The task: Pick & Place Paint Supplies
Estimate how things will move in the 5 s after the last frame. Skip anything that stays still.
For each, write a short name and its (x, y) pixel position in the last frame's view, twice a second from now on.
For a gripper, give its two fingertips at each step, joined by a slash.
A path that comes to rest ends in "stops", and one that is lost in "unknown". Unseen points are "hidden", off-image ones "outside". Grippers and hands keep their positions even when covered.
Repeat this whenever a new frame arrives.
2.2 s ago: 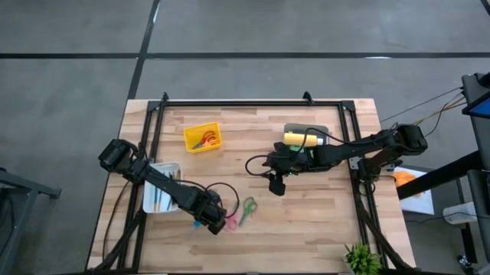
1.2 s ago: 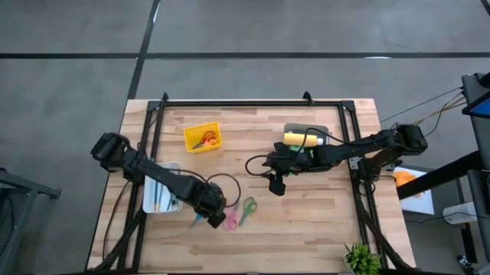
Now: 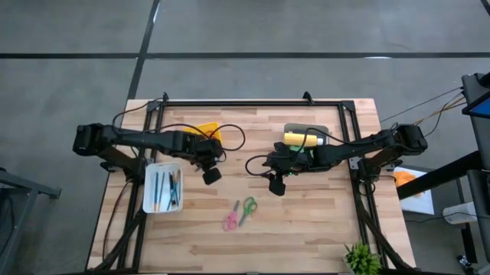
blue scissors: (207, 162) hidden hidden (204, 139) stops
robot's left gripper: (215, 163)/(215, 163) (212, 142)/(212, 142) (207, 133)/(207, 134) (209, 139)/(209, 139) (210, 139)/(210, 142) (209, 137)/(211, 141) (212, 144)/(215, 148) (214, 161)/(217, 165) (218, 184)/(221, 187) (224, 209)/(227, 212) (224, 218)/(228, 222)

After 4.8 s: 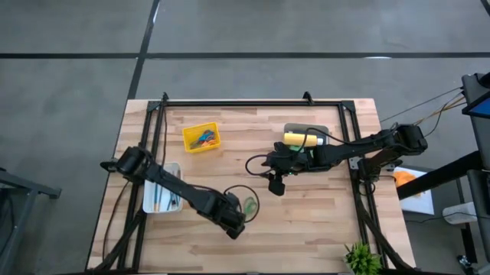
robot's left gripper: (225, 218)/(228, 221) (223, 217)/(226, 221) (222, 217)/(226, 221) (223, 218)/(224, 219) (225, 219)/(225, 219) (223, 212)/(223, 213) (213, 183)/(213, 183) (212, 175)/(212, 175) (207, 176)/(208, 177) (196, 146)/(196, 146) (195, 131)/(195, 131)

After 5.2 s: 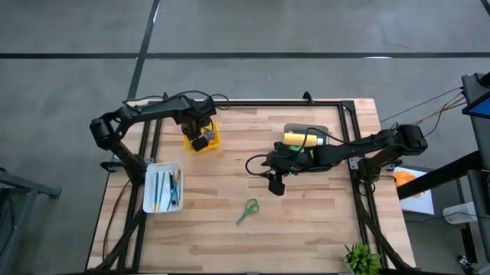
robot's left gripper: (193, 136)/(193, 136) (196, 138)/(197, 138) (196, 137)/(198, 140) (204, 137)/(206, 140) (223, 161)/(225, 165) (240, 173)/(242, 177) (249, 176)/(250, 180) (251, 187)/(252, 191) (248, 195)/(250, 199) stops

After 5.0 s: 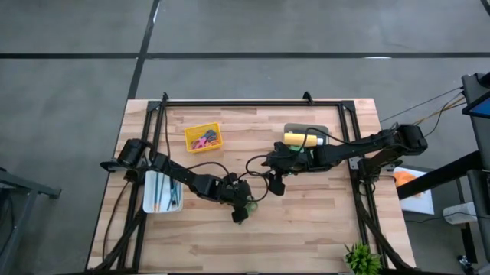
green scissors: (248, 210) (245, 209) (242, 208) (239, 205) (233, 198) (224, 186) (210, 154) (206, 138) (207, 140) stops
robot's left gripper: (247, 197)/(248, 201) (246, 197)/(246, 199) (246, 198)/(246, 198) (245, 197)/(245, 197) (241, 193)/(241, 194) (227, 178)/(228, 178) (209, 146)/(209, 146) (206, 126)/(206, 126) (209, 133)/(209, 133) (211, 137)/(211, 137) (210, 135)/(212, 138)

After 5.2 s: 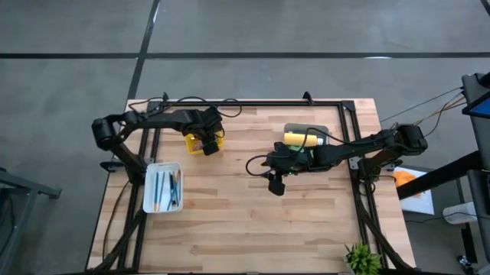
robot's left gripper: (210, 135)/(212, 138) (222, 128)/(223, 132) (227, 135)/(227, 136) (204, 146)/(204, 146) (197, 144)/(197, 144) (196, 137)/(196, 137) (193, 144)/(193, 144) (193, 146)/(193, 146) stops
robot's right gripper: (260, 175)/(262, 166) (260, 175)/(262, 166) (260, 175)/(262, 166) (260, 175)/(262, 166) (260, 175)/(262, 166) (260, 175)/(262, 166) (260, 175)/(262, 166) (260, 175)/(262, 166) (260, 175)/(262, 166) (260, 175)/(262, 166) (259, 186)/(259, 176)

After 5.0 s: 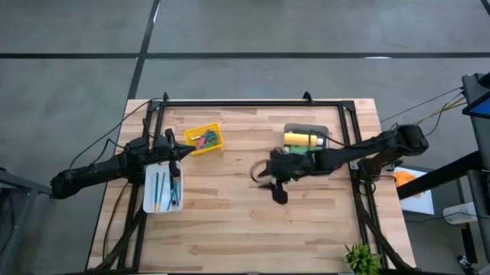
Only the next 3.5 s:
robot's right gripper: (259, 186)/(259, 176) (284, 184)/(282, 174) (311, 181)/(307, 172) stops

